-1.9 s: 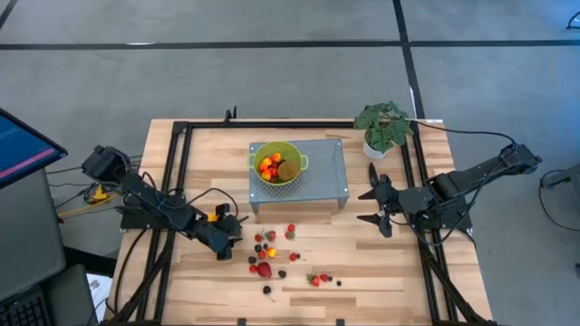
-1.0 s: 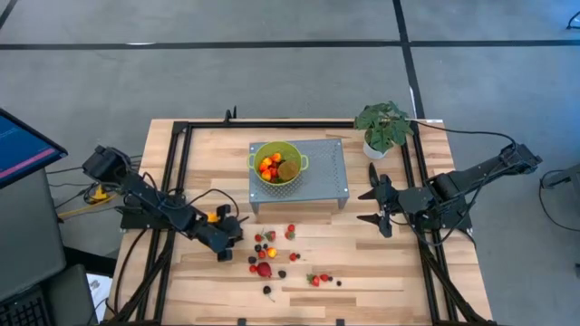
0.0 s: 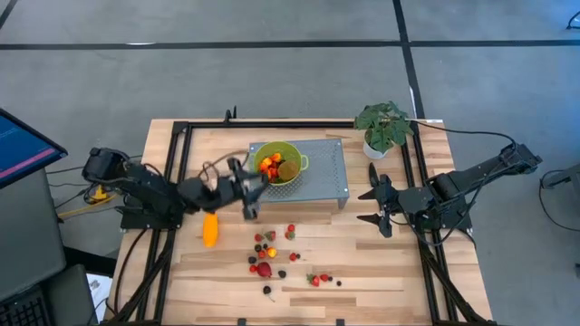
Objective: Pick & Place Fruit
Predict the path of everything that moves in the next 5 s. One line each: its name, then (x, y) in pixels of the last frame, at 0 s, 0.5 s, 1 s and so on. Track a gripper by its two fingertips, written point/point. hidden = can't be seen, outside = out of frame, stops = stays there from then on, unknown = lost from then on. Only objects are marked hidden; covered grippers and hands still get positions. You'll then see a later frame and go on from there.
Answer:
dark berry: (265, 178) (267, 160) (273, 165) stops
robot's left gripper: (269, 173)/(272, 182) (269, 155)/(273, 164) (274, 179)/(276, 191) (269, 237)/(266, 250) (258, 249)/(254, 260) (252, 248)/(249, 259) (250, 252)/(247, 263) (249, 256)/(246, 267) (250, 254)/(246, 269) (252, 253)/(249, 266) (255, 256)/(253, 269)

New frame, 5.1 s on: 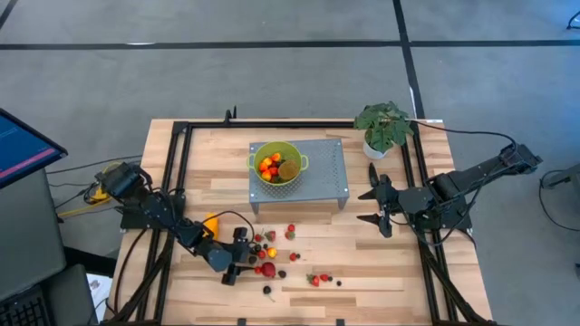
blackberry: (252, 260) (252, 259) (252, 259) (256, 234) (261, 203) (266, 171) (266, 167) (266, 163) (269, 165) stops
robot's left gripper: (255, 256)/(253, 269) (255, 257)/(253, 265) (255, 257)/(253, 264) (257, 259)/(255, 266) (269, 222)/(269, 230) (270, 168)/(272, 174) (269, 158)/(272, 165) (269, 160)/(272, 167) (269, 161)/(273, 171) (270, 221)/(268, 232) (254, 262)/(249, 272)

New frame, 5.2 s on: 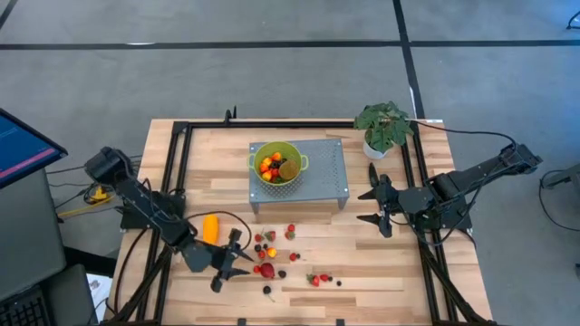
red strawberry: (256, 269) (256, 269) (256, 269) (256, 269) (256, 269) (258, 268) (260, 235) (262, 179) (265, 168) stops
robot's left gripper: (254, 262)/(250, 273) (257, 262)/(253, 279) (257, 264)/(255, 278) (259, 264)/(257, 276) (259, 265)/(258, 273) (259, 266)/(258, 274) (268, 236)/(268, 244) (261, 166)/(265, 173) (269, 164)/(272, 171) (268, 162)/(272, 169) (267, 159)/(273, 171)

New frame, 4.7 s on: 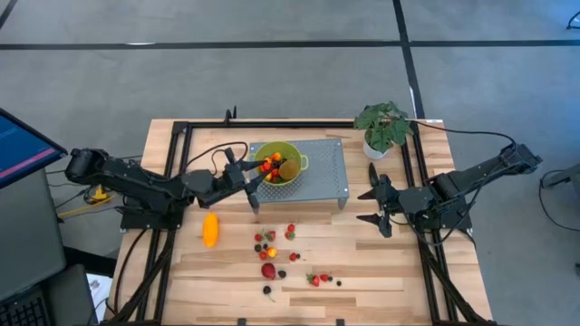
dark berry: (257, 248) (257, 248) (257, 248) (257, 248) (257, 248) (257, 248) (257, 248) (257, 248) (258, 248) (260, 240) (264, 216)
robot's left gripper: (268, 161)/(272, 169) (264, 159)/(272, 173) (267, 198)/(269, 216) (252, 240)/(250, 257) (254, 247)/(252, 260) (256, 241)/(254, 253) (257, 242)/(256, 255) (260, 247)/(258, 259) stops

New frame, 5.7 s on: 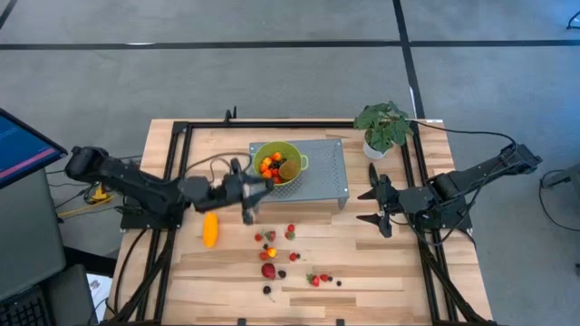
dark berry: (269, 184) (270, 164) stops
robot's left gripper: (272, 179)/(274, 187) (270, 158)/(274, 165) (270, 158)/(274, 166) (273, 172)/(277, 186) (270, 216)/(269, 230) (259, 233)/(258, 246) (260, 234)/(259, 246) (259, 229)/(261, 239) stops

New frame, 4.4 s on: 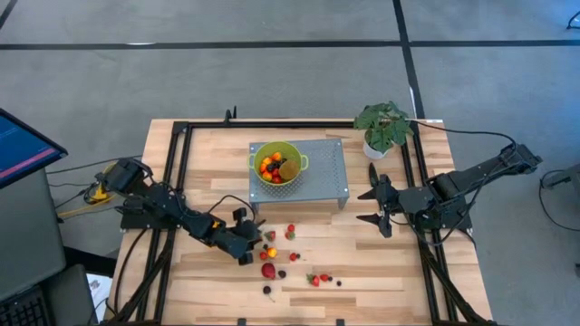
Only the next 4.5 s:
red strawberry: (258, 237) (258, 237) (257, 238) (263, 210) (264, 175) (264, 162) (265, 163) (264, 169) stops
robot's left gripper: (260, 232)/(261, 239) (260, 233)/(261, 238) (262, 236)/(262, 242) (270, 208)/(271, 215) (270, 162)/(272, 168) (268, 157)/(271, 163) (267, 156)/(272, 166) (273, 178)/(275, 191) (268, 224)/(265, 239) (269, 240)/(266, 253)

